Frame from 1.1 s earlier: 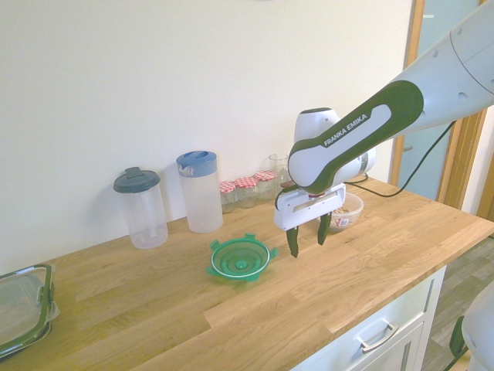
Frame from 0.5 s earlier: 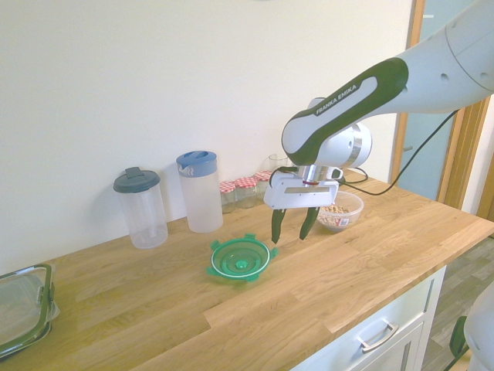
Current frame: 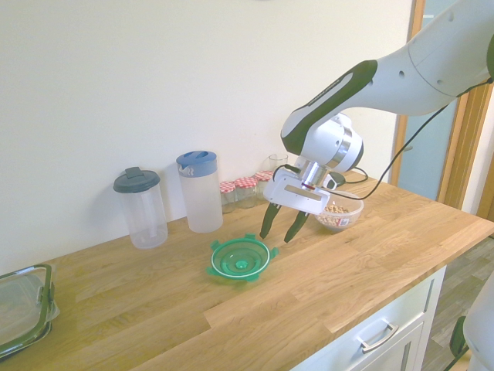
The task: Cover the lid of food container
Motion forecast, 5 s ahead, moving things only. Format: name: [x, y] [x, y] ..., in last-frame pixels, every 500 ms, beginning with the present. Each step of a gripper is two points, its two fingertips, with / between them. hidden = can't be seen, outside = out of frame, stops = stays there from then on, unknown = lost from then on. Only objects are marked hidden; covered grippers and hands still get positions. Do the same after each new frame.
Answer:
green round lid: [241, 259] [241, 259] [239, 259] [238, 260] [237, 261] [234, 262] [231, 263] [267, 226] [309, 184] [330, 158] [345, 152]
robot gripper: [262, 238]/[286, 243] [251, 244]/[276, 249] [237, 249]/[262, 253] [234, 250]/[258, 255] [238, 253]/[257, 258] [241, 259]/[252, 262] [243, 264]/[247, 265] [278, 223]/[281, 222] [319, 175]/[321, 172] [335, 147]/[337, 144] [347, 142]/[349, 140]

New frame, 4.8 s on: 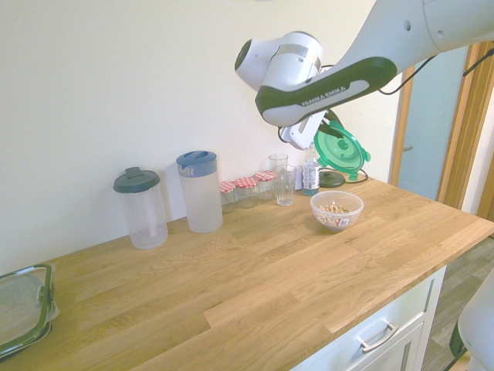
green round lid: [340, 150] [353, 156] [356, 170] [351, 180] [345, 183] [338, 187] [339, 190] [336, 193] [334, 196] [334, 199] [333, 202]
robot gripper: [343, 138]/[344, 135] [354, 148]/[355, 146] [354, 165]/[355, 163] [348, 176]/[348, 174] [341, 180]/[341, 178] [334, 183]/[334, 181] [333, 188]/[334, 183] [326, 202]/[330, 175] [315, 209]/[320, 172] [305, 204]/[318, 175] [295, 200]/[317, 179]

